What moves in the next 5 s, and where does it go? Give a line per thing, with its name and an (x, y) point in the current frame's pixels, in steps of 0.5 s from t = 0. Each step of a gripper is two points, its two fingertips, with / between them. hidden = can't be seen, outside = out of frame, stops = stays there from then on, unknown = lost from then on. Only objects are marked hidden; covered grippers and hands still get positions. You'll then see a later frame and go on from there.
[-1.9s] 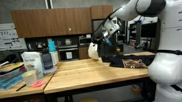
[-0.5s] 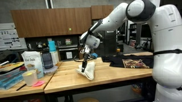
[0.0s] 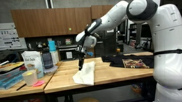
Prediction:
white cloth: (85, 74) (85, 74) (85, 74) (85, 74) (86, 74) (88, 73) (91, 71) (95, 71) (97, 71) stops
gripper: (81, 69)/(80, 71) (87, 61)/(86, 65) (91, 61)/(89, 65) (90, 62)/(89, 65) (93, 64)/(91, 67) (95, 65)/(95, 67) (101, 66)/(101, 66) (108, 67)/(108, 67) (110, 67)/(108, 69) (103, 64)/(98, 68) (96, 64)/(91, 69)

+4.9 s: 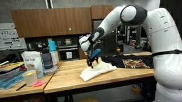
gripper: (98, 64)/(93, 68) (91, 67)/(87, 71) (88, 67)/(84, 72) (85, 67)/(81, 72) (82, 68)/(77, 72) (83, 69)/(77, 74) (84, 70)/(78, 74) (86, 70)/(80, 74) (85, 71)/(81, 73) (83, 72)/(82, 72) (81, 70)/(81, 70)

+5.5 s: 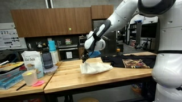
white cloth: (95, 68) (98, 63) (103, 60) (107, 60) (111, 63) (112, 65) (112, 65) (112, 65) (112, 65) (112, 66) (110, 67)
gripper: (84, 63)/(83, 63) (90, 55)/(90, 55) (100, 50)/(99, 50) (106, 54)/(106, 54) (110, 62)/(109, 62) (110, 63)/(110, 63) (111, 58)/(108, 60) (111, 51)/(105, 55) (111, 54)/(105, 58) (112, 60)/(106, 64) (110, 65)/(103, 68)

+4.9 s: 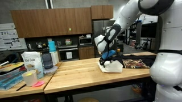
white cloth: (111, 67) (107, 67) (101, 67) (97, 67) stops
gripper: (111, 64)/(104, 67) (106, 67)/(100, 69) (100, 67)/(95, 69) (95, 67)/(91, 69) (93, 62)/(90, 66) (98, 58)/(95, 64) (100, 60)/(97, 65) (101, 60)/(97, 65) (103, 56)/(98, 60) (103, 51)/(96, 54) (102, 49)/(95, 50)

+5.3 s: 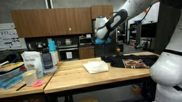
gripper: (101, 48)/(94, 49) (100, 46)/(92, 46) (103, 46)/(95, 46) (106, 47)/(99, 48) (106, 47)/(99, 49) (105, 47)/(99, 49) (104, 48)/(98, 49) (102, 47)/(95, 48) (102, 47)/(95, 48) (103, 47)/(96, 48) (107, 48)/(101, 49)

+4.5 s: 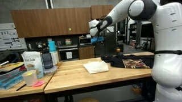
gripper: (103, 47)/(96, 48) (107, 48)/(101, 48) (107, 50)/(101, 51) (108, 52)/(102, 53) (107, 53)/(101, 53) (106, 53)/(101, 54) (106, 54)/(101, 55) stops

